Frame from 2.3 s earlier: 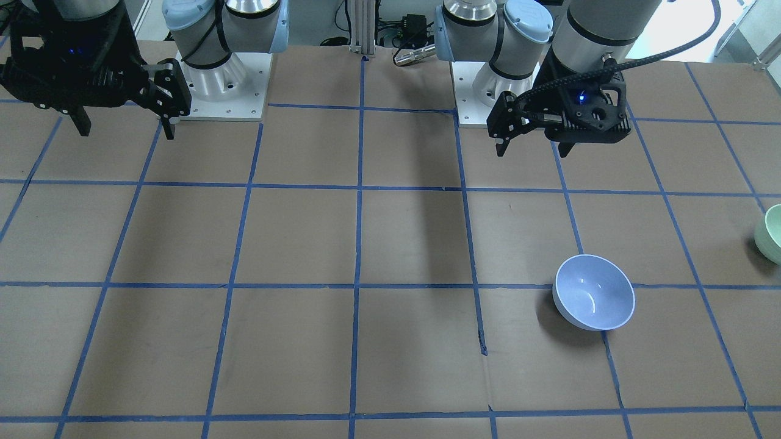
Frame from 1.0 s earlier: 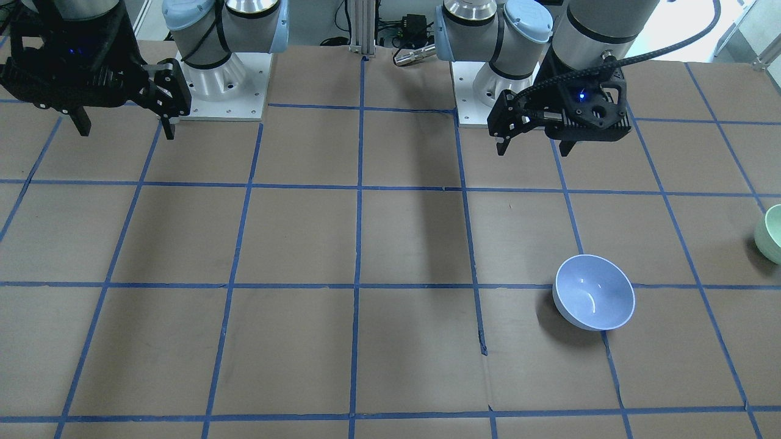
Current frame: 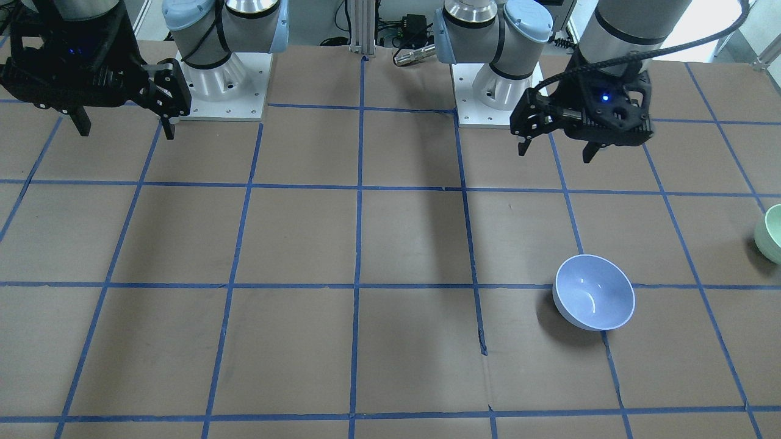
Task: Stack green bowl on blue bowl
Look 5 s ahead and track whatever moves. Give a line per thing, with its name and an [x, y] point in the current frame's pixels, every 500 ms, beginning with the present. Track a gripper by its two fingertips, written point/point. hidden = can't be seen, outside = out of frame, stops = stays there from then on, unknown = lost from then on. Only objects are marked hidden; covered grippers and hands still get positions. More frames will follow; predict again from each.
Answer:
robot's left gripper: [582, 159]/[523, 153] [653, 164]/[593, 153] [709, 169]/[649, 153] [762, 168]/[708, 146] outside/[758, 138] outside/[774, 153] outside outside/[777, 184] outside/[766, 194] outside/[760, 200] outside/[758, 205]

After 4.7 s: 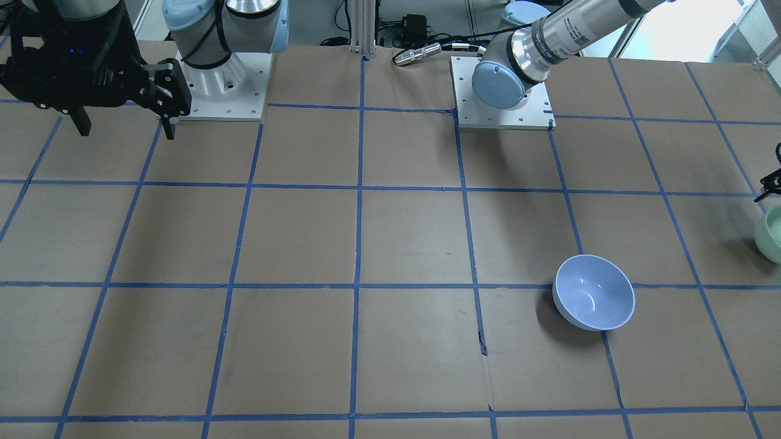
green bowl: [780, 237] [780, 237] [780, 239] [780, 240] [780, 240] [780, 239] [780, 247] [776, 260] [750, 289] [693, 290] [637, 291]
robot's left gripper: outside/[759, 202] outside/[758, 207] [777, 232]/[761, 214] [769, 224]/[766, 220] [771, 222]/[768, 218] [777, 217]/[775, 215] [780, 217]/[779, 215] outside [717, 256]/[714, 253] [626, 264]/[623, 262] [597, 263]/[595, 261]

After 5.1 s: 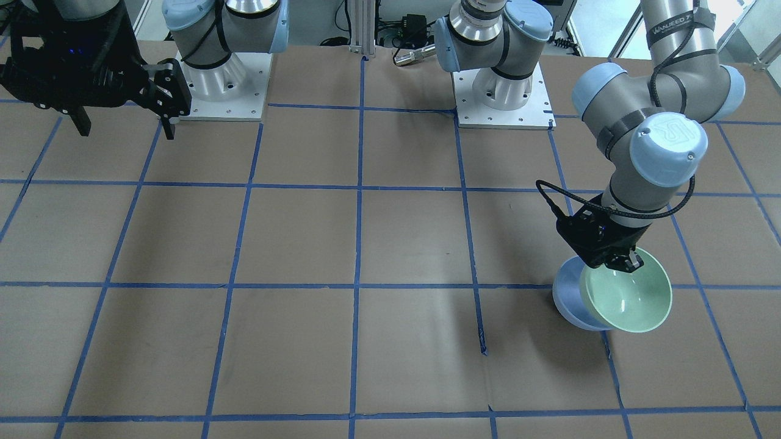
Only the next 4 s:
green bowl: [626, 291] [614, 291] [601, 291] stops
robot's left gripper: [594, 263]/[592, 260] [584, 258]/[583, 256] [583, 256]/[580, 254] [593, 264]/[571, 239] [599, 247]/[556, 218] [579, 213]/[526, 197] [560, 181]/[505, 175] [541, 159]/[485, 155] [540, 153]/[484, 149]

